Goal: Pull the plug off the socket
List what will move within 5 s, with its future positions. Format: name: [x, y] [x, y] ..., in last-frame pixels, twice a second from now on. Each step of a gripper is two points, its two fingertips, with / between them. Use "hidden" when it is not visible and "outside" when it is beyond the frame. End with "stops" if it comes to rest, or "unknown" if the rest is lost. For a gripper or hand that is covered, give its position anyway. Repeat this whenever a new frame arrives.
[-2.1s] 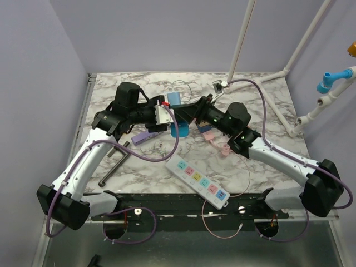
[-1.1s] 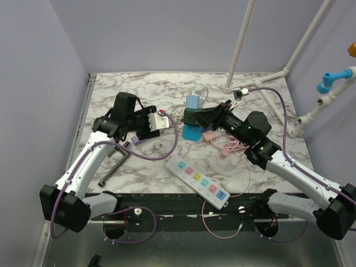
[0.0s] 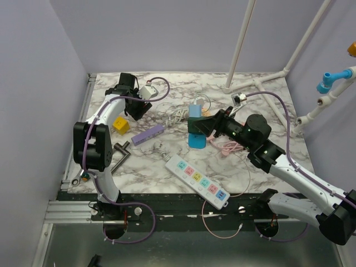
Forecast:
dark green cube socket: [195, 125] [194, 125] [194, 123] [190, 128] [184, 137] [181, 139] [178, 139] [174, 138] stops
light blue charger plug: [195, 111] [193, 111] [193, 109] [187, 114] [177, 124] [173, 128] [169, 128] [166, 126] stops
bright blue adapter plug: [197, 141] [196, 141] [196, 140] [194, 143] [191, 150] [189, 151] [185, 151] [180, 150] [178, 150] stops
robot's left gripper: [134, 109]/[141, 117] [138, 117]/[145, 125] [137, 114]/[147, 126] [136, 101]/[148, 115] [158, 110]/[163, 128] [164, 122]/[163, 137] [169, 123]/[167, 140] [170, 120]/[170, 131] [171, 120]/[171, 132] [171, 123]/[171, 127] [171, 124]/[171, 128]
robot's right gripper: [193, 121]/[201, 118] [192, 123]/[199, 120] [192, 119]/[199, 116] [190, 120]/[196, 115] [180, 137]/[184, 128] [179, 140]/[182, 130] [174, 139]/[176, 130] [170, 140]/[171, 130] stops

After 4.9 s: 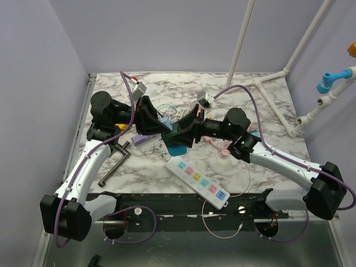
dark green cube socket: [172, 137] [173, 137] [174, 136] [181, 152] [186, 149] [190, 132] [191, 132] [189, 129] [182, 121] [183, 120] [181, 118]
light blue charger plug: [165, 123] [166, 123] [168, 122] [163, 108] hidden hidden hidden hidden hidden hidden hidden
bright blue adapter plug: [177, 149] [177, 148] [178, 147] [187, 164] [192, 162] [194, 147] [195, 146] [192, 144] [181, 137] [180, 136] [178, 134]
robot's left gripper: [171, 123]/[170, 127] [172, 124]/[171, 128] [172, 120]/[172, 124] [165, 96]/[166, 102] [159, 103]/[162, 106] [143, 109]/[147, 111] [133, 130]/[143, 134] [136, 114]/[150, 126] [161, 119]/[167, 137] [174, 126]/[173, 144] [175, 127]/[174, 147]
robot's right gripper: [169, 137]/[171, 127] [169, 139]/[172, 129] [171, 137]/[174, 126] [178, 163]/[182, 155] [180, 144]/[185, 134] [185, 132]/[193, 123] [186, 131]/[194, 122] [185, 128]/[192, 120] [180, 122]/[184, 111] [182, 122]/[183, 108] [180, 122]/[181, 107]

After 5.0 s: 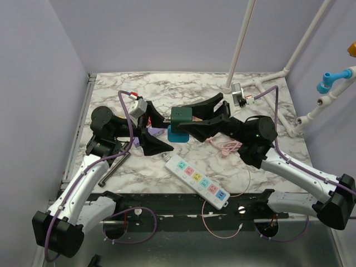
dark green cube socket: [181, 118] [177, 117] [176, 115] [175, 115] [174, 115] [173, 114] [180, 106] [191, 94] [200, 84] [211, 104] [230, 124]
bright blue adapter plug: [178, 134] [175, 131] [174, 129] [173, 129] [172, 128] [172, 128] [170, 128] [167, 130] [163, 132] hidden hidden
robot's left gripper: [175, 127]/[174, 147] [178, 122]/[179, 134] [178, 125]/[178, 128] [178, 127]/[178, 130] [177, 128]/[177, 131] [177, 129]/[177, 131] [177, 128]/[177, 131] [177, 140]/[177, 143] [166, 131]/[167, 133] [147, 145]/[149, 148] [138, 159]/[139, 161]
robot's right gripper: [180, 122]/[181, 107] [176, 120]/[177, 107] [175, 117]/[176, 104] [174, 117]/[176, 104] [173, 115]/[175, 102] [172, 115]/[174, 102] [172, 114]/[174, 101] [213, 94]/[217, 76] [197, 83]/[206, 72] [204, 97]/[216, 95] [236, 112]/[247, 119]

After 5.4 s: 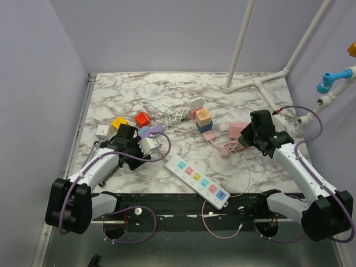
dark green cube socket: [246, 140] [256, 146] [255, 156] [255, 155] [266, 161] stops
beige cube socket: [204, 116] [204, 116] [204, 116] [204, 116] [204, 116] [204, 116] [204, 116] hidden hidden [203, 122] [199, 123]
dark blue cube socket: [204, 126] [204, 126] [204, 126] [204, 126] [204, 126] [204, 126] [204, 126] hidden hidden hidden [196, 134]
small pink plug: [209, 136] [209, 136] [209, 136] [209, 136] [209, 136] [209, 136] [209, 136] [208, 137] [208, 141] [210, 145] [207, 147]
coiled pink cable: [234, 147] [234, 147] [234, 147] [234, 147] [236, 147] [236, 147] [235, 147] [232, 148] [231, 150] [232, 154] [229, 157]
round pink socket: [196, 113] [196, 113] [196, 113] [196, 113] [196, 113] [196, 113] [196, 113] [196, 113] [195, 116] [194, 123] [190, 127]
flat white adapter: [196, 103] [196, 103] [196, 103] [196, 103] [196, 103] [196, 103] [196, 103] [196, 104] [195, 107] [194, 112] [189, 114]
coiled white cord: [177, 116] [177, 116] [177, 116] [177, 116] [177, 116] [177, 116] [177, 116] [177, 116] [177, 119] [175, 127] [169, 135]
purple power strip: [148, 136] [148, 136] [148, 136] [148, 136] [148, 136] [148, 136] [148, 136] [148, 136] [146, 137] [142, 141] [136, 144]
robot's left gripper: [135, 153]/[140, 165] [140, 140]/[147, 158] [140, 126]/[150, 142] [139, 124]/[151, 138] [142, 117]/[154, 129] [143, 114]/[156, 126] [143, 114]/[156, 126] [142, 113]/[155, 125] [143, 115]/[156, 126] [154, 115]/[163, 129] [161, 115]/[163, 135]
robot's right gripper: [247, 132]/[256, 141] [257, 139]/[266, 149] [255, 146]/[266, 160] [255, 133]/[268, 148] [234, 114]/[251, 125] [201, 116]/[220, 117] [197, 122]/[216, 121] [195, 126]/[211, 122] [197, 131]/[211, 127] [199, 135]/[212, 131] [192, 134]/[205, 128]

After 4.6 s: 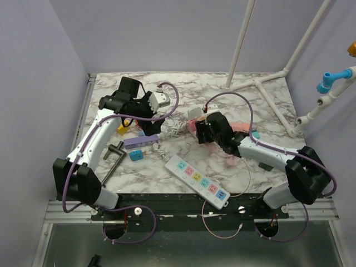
beige cube socket: [203, 122] [198, 123] [197, 130] [196, 134] [197, 135] [197, 135] hidden hidden hidden hidden [197, 134]
dark blue cube socket: hidden [196, 134] [195, 140] [196, 143] stops
small pink plug: [211, 146] [206, 147] [203, 153] stops
round pink socket: [194, 125] [189, 128] [187, 130] [188, 132] [187, 132] [187, 132] hidden hidden hidden hidden [187, 131]
flat white adapter: [194, 113] [187, 115] [186, 119] [187, 122] [187, 121] hidden hidden hidden hidden hidden [187, 121]
coiled white cord: [175, 129] [168, 136] stops
purple power strip: [141, 141] [134, 145] stops
robot's left gripper: [154, 115]/[161, 132] [163, 116]/[166, 136] [170, 109]/[172, 129] [173, 104]/[175, 124] [185, 119]/[177, 139] [207, 132]/[191, 146] [207, 139]/[189, 148] [206, 139]/[188, 148] [207, 136]/[191, 146] [208, 126]/[193, 139] [180, 102]/[175, 124]
robot's right gripper: [197, 134]/[211, 129] [192, 135]/[205, 129] [192, 142]/[204, 136] [190, 139]/[208, 132] [205, 131]/[224, 130] [221, 126]/[239, 131] [223, 126]/[241, 131] [224, 126]/[242, 131] [224, 127]/[242, 132] [221, 132]/[239, 135] [202, 150]/[220, 146]

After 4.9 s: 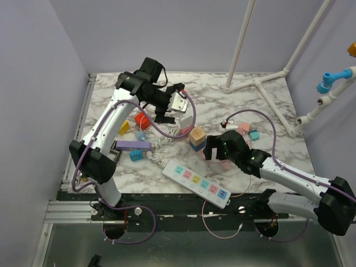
bright blue adapter plug: [136, 155] [136, 155] [136, 155] [136, 155] [136, 155] [138, 159] [140, 165] stops
beige cube socket: [197, 134] [197, 134] [197, 134] [196, 133] [192, 121] [189, 117] [191, 117] [193, 115] [195, 113] [189, 110] [187, 111]
dark blue cube socket: [198, 144] [197, 144] hidden hidden [189, 129] [187, 130] [187, 130] [188, 128] [190, 127] [184, 124] [182, 125]
small pink plug: [204, 154] [204, 154] [204, 154] [204, 154] [198, 147] [195, 145] [195, 146] [195, 144] [195, 141] hidden hidden
coiled pink cable: [231, 156] [234, 154] [234, 154] [234, 154] [224, 156] [219, 159] [218, 160] [217, 160] [217, 160] [212, 157] [209, 159]
round pink socket: [187, 131] [187, 131] [187, 131] [187, 131] [180, 125] [176, 123] [175, 122] [176, 121] [178, 119] [172, 117] [170, 117]
flat white adapter: [187, 121] [187, 121] [187, 121] [187, 121] [178, 113] [173, 111] [171, 110] [173, 108] [175, 105] [168, 103] [167, 103]
coiled white cord: [166, 138] [166, 138] [166, 138] [166, 138] [161, 133] hidden hidden hidden [157, 127] [153, 126] [152, 126]
robot's left gripper: [183, 102]/[176, 124] [175, 103]/[173, 124] [175, 103]/[174, 124] [174, 104]/[174, 125] [174, 118]/[170, 141] [177, 130]/[170, 150] [179, 127]/[173, 145] [177, 119]/[173, 137] [179, 131]/[173, 147] [196, 145]/[186, 157] [204, 142]/[194, 153]
robot's right gripper: [204, 150]/[222, 148] [195, 152]/[212, 145] [189, 145]/[205, 138] [191, 145]/[203, 140] [184, 133]/[197, 129] [181, 134]/[194, 131] [182, 131]/[194, 129] [187, 130]/[199, 130] [187, 127]/[198, 128] [181, 124]/[192, 124] [177, 128]/[189, 127]

